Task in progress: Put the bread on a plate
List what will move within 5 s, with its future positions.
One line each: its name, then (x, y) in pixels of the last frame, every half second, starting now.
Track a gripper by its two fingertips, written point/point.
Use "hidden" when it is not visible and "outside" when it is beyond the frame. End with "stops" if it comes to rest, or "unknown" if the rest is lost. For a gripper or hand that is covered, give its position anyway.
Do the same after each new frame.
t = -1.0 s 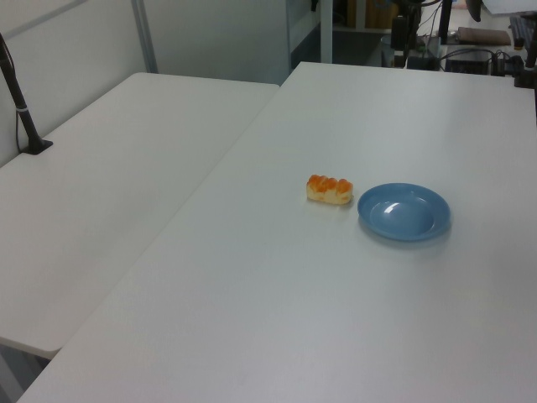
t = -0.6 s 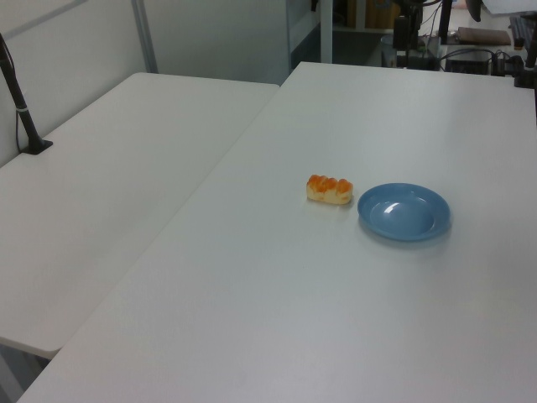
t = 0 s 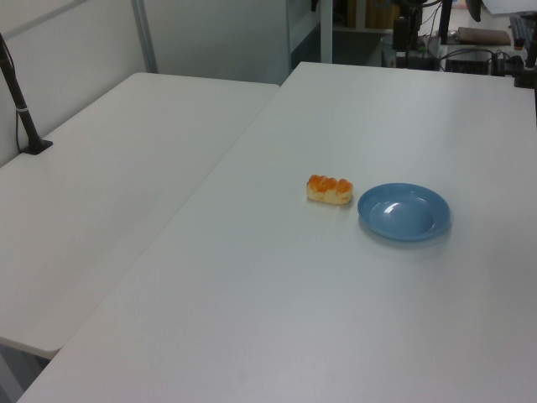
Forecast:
bread roll: (330, 190) (330, 190) (330, 190) (330, 190) (330, 190) (330, 190) (328, 191) (327, 192) (327, 191) (355, 173) (400, 196)
gripper: (411, 50)/(402, 67) (399, 58)/(390, 75) (375, 84)/(366, 101) (359, 112)/(351, 130) (348, 136)/(340, 155) (336, 164)/(325, 183) (328, 183)/(320, 197) (331, 178)/(319, 197) (331, 190)/(325, 198) (349, 172)/(345, 180) (400, 197)/(398, 206)

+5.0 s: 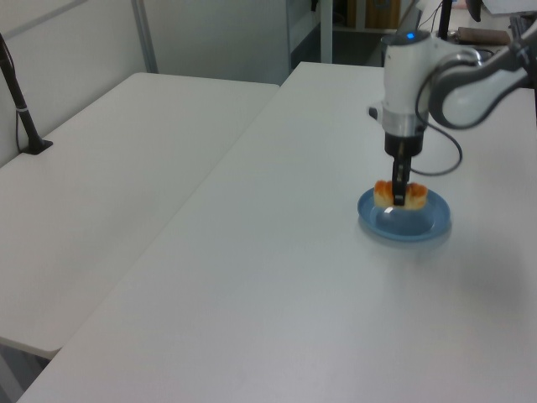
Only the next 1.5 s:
bread roll: (400, 196) (403, 207) stops
gripper: (399, 194)/(398, 203) (401, 205)/(400, 216) (400, 178)/(395, 201) (394, 99)/(385, 118)

